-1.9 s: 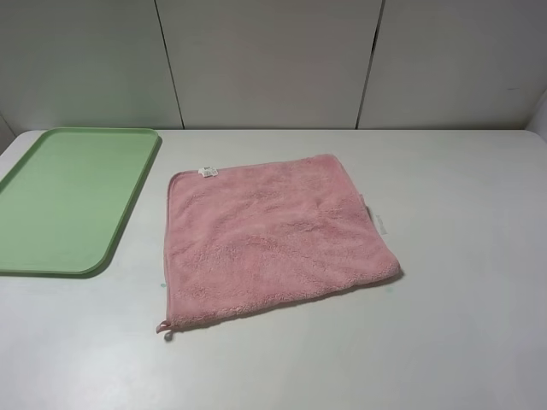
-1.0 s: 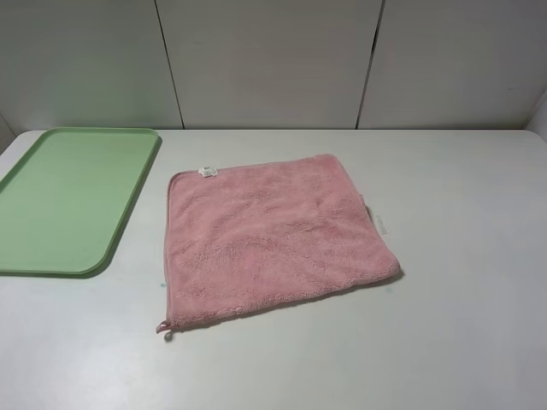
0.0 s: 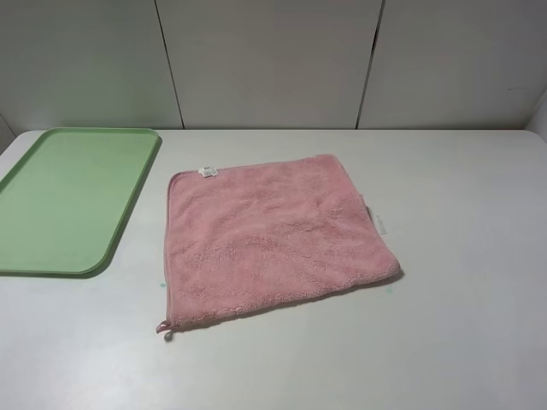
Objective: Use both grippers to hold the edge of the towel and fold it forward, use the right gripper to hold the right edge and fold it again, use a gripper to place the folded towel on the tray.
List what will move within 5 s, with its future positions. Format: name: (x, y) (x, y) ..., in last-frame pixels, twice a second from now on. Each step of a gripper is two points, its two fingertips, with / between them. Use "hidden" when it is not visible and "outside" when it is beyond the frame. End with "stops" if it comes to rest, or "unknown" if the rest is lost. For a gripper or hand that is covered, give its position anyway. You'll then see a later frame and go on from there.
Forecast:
left gripper: outside outside outside outside outside outside outside (31, 278)/(0, 209) (52, 291)/(35, 213) (90, 304)/(87, 221) (127, 309)/(133, 229)
right gripper: outside outside outside outside outside outside outside (511, 216)/(542, 158) (498, 220)/(529, 146) (503, 216)/(522, 134) (503, 217)/(522, 135)

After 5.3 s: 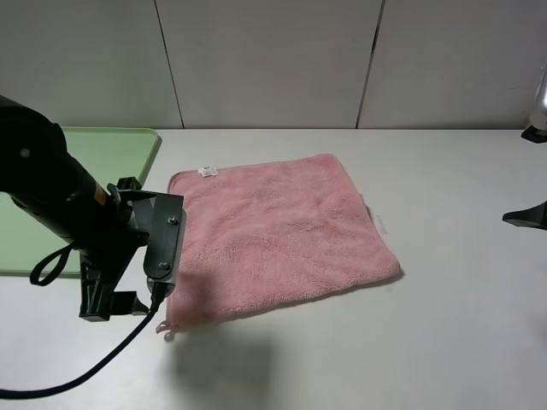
left gripper: (150, 312)/(162, 234) (157, 312)/(171, 239) (169, 326)/(190, 255) (185, 352)/(214, 280) (183, 364)/(212, 295) (180, 363)/(211, 297) (177, 345)/(204, 281) (183, 326)/(195, 298) (186, 314)/(190, 307) stops
right gripper: (503, 218)/(521, 136) (502, 218)/(521, 136) (502, 218)/(521, 136) (502, 218)/(521, 136) (502, 218)/(521, 136) (502, 218)/(521, 136) (502, 218)/(521, 136) (502, 218)/(521, 136) (497, 217)/(516, 135) (483, 215)/(503, 133) (449, 242)/(458, 166)

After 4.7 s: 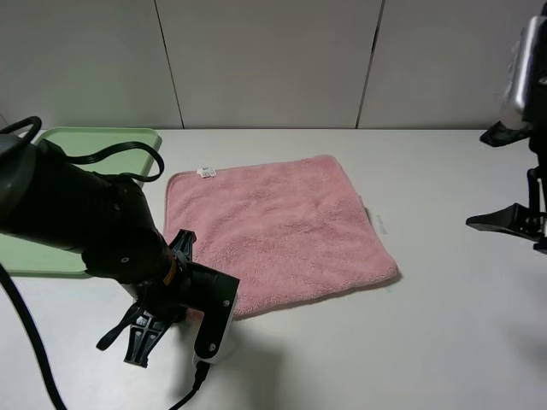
left gripper: (186, 314)/(190, 307) (186, 315)/(189, 308) (185, 315)/(189, 308) (185, 315)/(189, 308) (185, 315)/(189, 308) (185, 315)/(189, 308) (185, 315)/(189, 308) (185, 315)/(189, 308) (190, 313)/(193, 306) (201, 306)/(204, 299) (213, 300)/(215, 293)
right gripper: (466, 222)/(480, 138) (439, 253)/(445, 181) (427, 269)/(425, 203) (395, 287)/(387, 223) (381, 293)/(376, 233) (378, 296)/(373, 237) (375, 299)/(371, 241) (372, 288)/(372, 259) (371, 277)/(373, 269) (372, 270)/(374, 262) (373, 262)/(374, 255)

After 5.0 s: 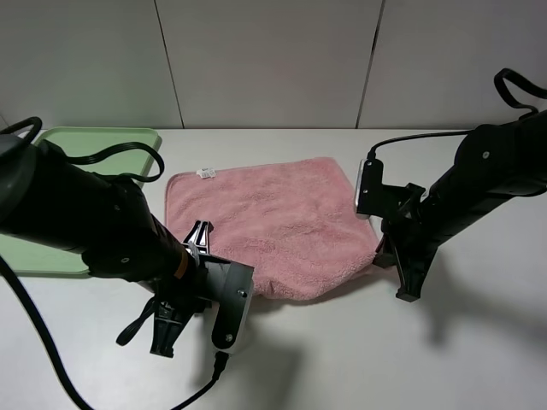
pink towel: (267, 231) (270, 231) (276, 231) (284, 234) (291, 240) (294, 245) (299, 246) (295, 247) (291, 249) (278, 243) (276, 243)
left gripper: (213, 300)/(215, 293) (207, 290)/(209, 283) (198, 275)/(199, 268) (187, 268)/(187, 261) (173, 267)/(173, 260) (167, 266)/(167, 259) (169, 250)/(168, 243) (156, 228)/(155, 222) (160, 228)/(159, 222) (160, 212)/(158, 206) (169, 213)/(167, 207)
right gripper: (373, 262)/(374, 255) (379, 251)/(381, 245) (391, 241)/(394, 234) (408, 236)/(411, 229) (427, 237)/(431, 230) (437, 238)/(441, 229) (435, 237)/(439, 230) (417, 226)/(420, 220) (403, 213)/(406, 207) (385, 198)/(389, 192) (370, 190)/(373, 185)

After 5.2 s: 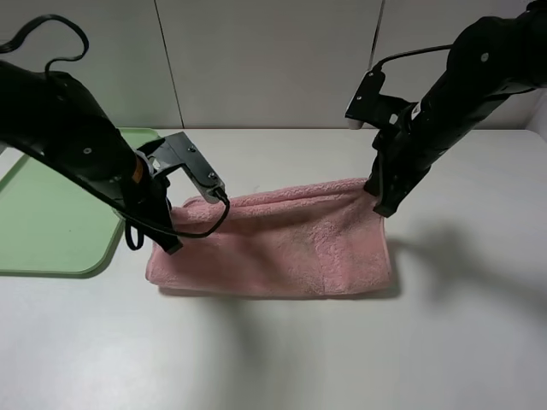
pink towel: (276, 243) (274, 238) (271, 230) stops
left gripper: (174, 216)/(173, 210) (181, 194)/(179, 189) (177, 182)/(175, 177) (177, 187)/(167, 167) (185, 200)/(161, 160) (193, 197)/(163, 159) (196, 195)/(162, 159) (190, 199)/(158, 158) (173, 181)/(131, 147) (145, 156)/(88, 128) (106, 135)/(35, 111)
right gripper: (363, 188)/(367, 183) (366, 191)/(369, 187) (364, 186)/(366, 181) (360, 193)/(371, 172) (357, 206)/(380, 164) (356, 206)/(381, 164) (355, 206)/(382, 164) (353, 205)/(387, 166) (353, 206)/(391, 167) stops

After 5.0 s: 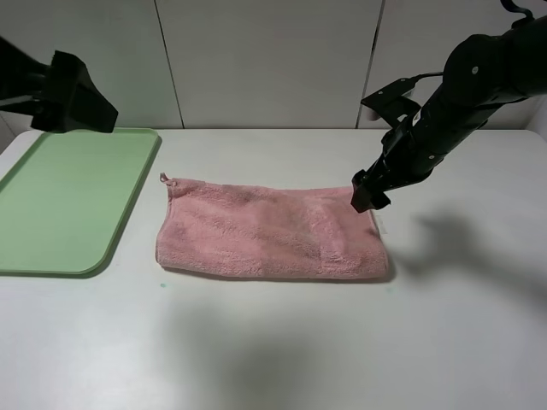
left gripper: (114, 131)/(38, 107) (20, 187)/(1, 164) outside outside outside outside outside outside outside outside outside
right gripper: (353, 207)/(393, 167) (353, 207)/(393, 167) (353, 207)/(393, 167) (353, 207)/(393, 167) (353, 207)/(394, 168) (353, 207)/(394, 168) (352, 207)/(397, 171) (351, 205)/(406, 186) (349, 212)/(407, 204) (348, 235)/(404, 231) (346, 239)/(401, 239)

